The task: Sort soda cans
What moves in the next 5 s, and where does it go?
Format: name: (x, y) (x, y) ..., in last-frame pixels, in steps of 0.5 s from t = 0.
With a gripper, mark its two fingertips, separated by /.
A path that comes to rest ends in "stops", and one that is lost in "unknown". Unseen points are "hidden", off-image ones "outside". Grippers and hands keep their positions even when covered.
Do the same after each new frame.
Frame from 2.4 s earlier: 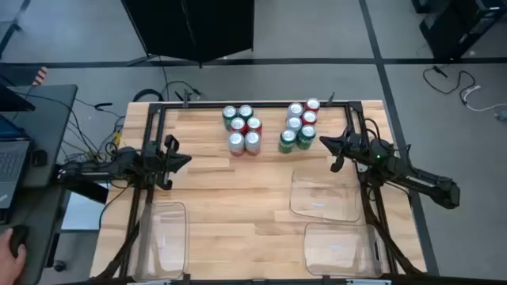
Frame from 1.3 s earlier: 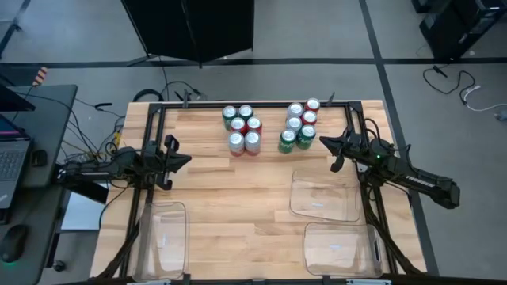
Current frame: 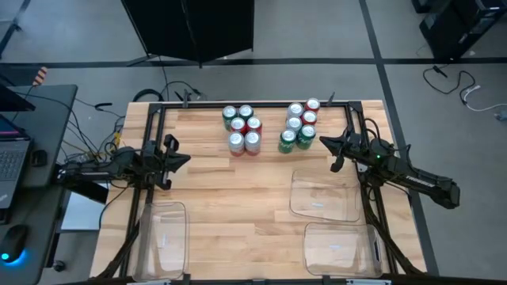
clear plastic bin: (162, 241) (162, 241) (162, 241) (162, 241) (162, 241) (162, 240) (162, 240) (163, 239) (164, 239) (164, 238) (185, 237)
robot's left gripper: (191, 158)/(191, 158) (201, 171)/(201, 171) (191, 178)/(191, 178) (180, 191)/(180, 191) (180, 202)/(180, 208) (181, 195)/(180, 205) (184, 202)/(184, 204) (180, 204)/(180, 210) (180, 198)/(180, 208) (179, 195)/(179, 205) (186, 199)/(186, 201)

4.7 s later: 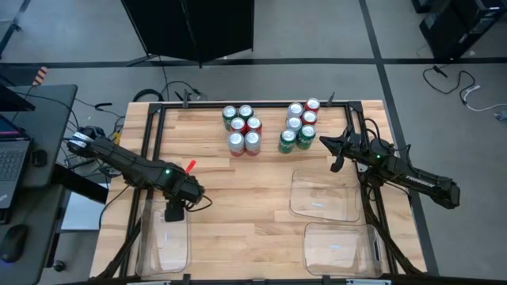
clear plastic bin: (164, 238) (200, 236) (212, 217) (226, 202) (230, 198) stops
robot's left gripper: (179, 197)/(179, 205) (201, 193)/(201, 194) (223, 174)/(223, 175) (236, 165)/(236, 165) (243, 159)/(242, 165) (241, 153)/(240, 161) (228, 140)/(229, 144) (220, 139)/(220, 141) (225, 137)/(226, 141) (230, 137)/(231, 142) (232, 135)/(237, 146)

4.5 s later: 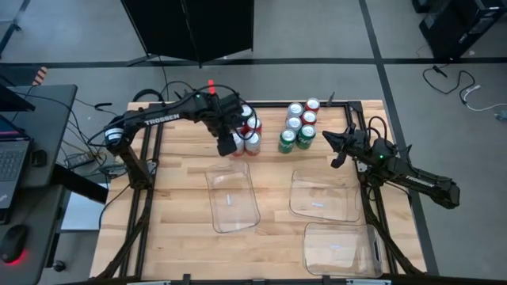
robot's left gripper: (230, 137)/(231, 142) (232, 135)/(237, 146) (228, 134)/(233, 147) (228, 131)/(233, 143) (228, 133)/(232, 145) (226, 127)/(231, 137) (225, 139)/(226, 140) (229, 133)/(234, 147) (227, 124)/(233, 138) (222, 104)/(230, 116) (223, 105)/(234, 112)

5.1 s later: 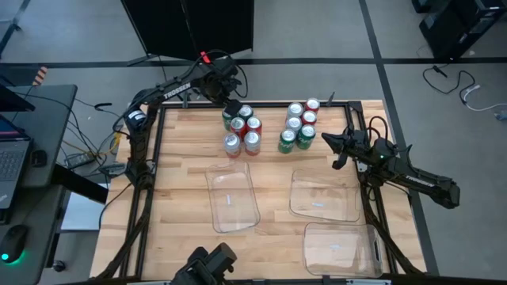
green soda can: (230, 118) (229, 118) (229, 118) (227, 118) (224, 116) (218, 112) (214, 110) (211, 115) (214, 139) (214, 162) (213, 177)
robot's left gripper: (223, 106)/(233, 113) (225, 106)/(236, 114) (223, 109)/(234, 116) (223, 108)/(232, 117) (222, 109)/(229, 117) (215, 102)/(222, 111) (209, 97)/(217, 106) (200, 103)/(208, 114) (206, 125)/(211, 137) (210, 157)/(211, 170) (215, 166)/(215, 179)

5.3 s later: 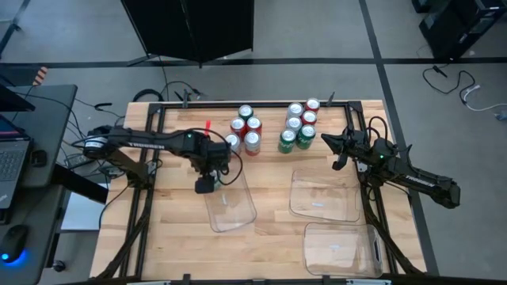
green soda can: (287, 142) (287, 142) (287, 142) (287, 142) (287, 142) (287, 142) (287, 142) (286, 142) (284, 144) (283, 150) (283, 152)
robot's left gripper: (213, 168)/(212, 181) (209, 168)/(208, 183) (207, 163)/(207, 180) (207, 159)/(209, 169) (217, 153)/(217, 153) (222, 154)/(222, 154) (215, 155)/(215, 155) stops
robot's right gripper: (321, 136)/(321, 135) (321, 135)/(321, 135) (321, 135)/(321, 135) (322, 135)/(322, 135) (327, 130)/(327, 130) (312, 131)/(312, 130) (283, 138)/(287, 131) (282, 142)/(291, 130) (279, 144)/(288, 134) (277, 153)/(286, 141) (279, 151)/(289, 138)

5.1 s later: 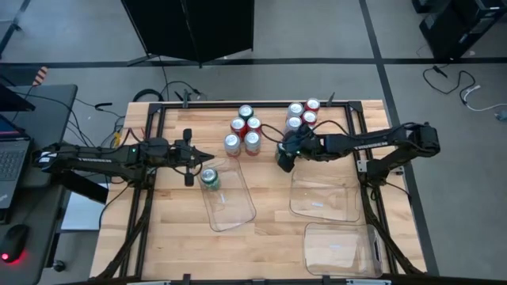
clear plastic bin: (227, 195) (227, 195) (227, 195) (227, 195) (222, 191) (219, 190) (219, 190) (218, 190) stops
green soda can: (283, 153) (279, 158) (242, 170) (219, 187) (213, 188) (210, 188) (208, 189) (206, 190) stops
robot's left gripper: (214, 157)/(214, 157) (214, 152)/(214, 153) (210, 145)/(211, 145) (205, 138)/(205, 138) stops
robot's right gripper: (278, 153)/(287, 140) (271, 159)/(279, 147) (237, 177)/(242, 160) (213, 197)/(216, 181) (208, 196)/(212, 181) (205, 199)/(210, 180) (209, 196)/(212, 175) (218, 191)/(218, 189) (212, 192)/(212, 190) (229, 156)/(231, 149) (240, 113)/(249, 103)

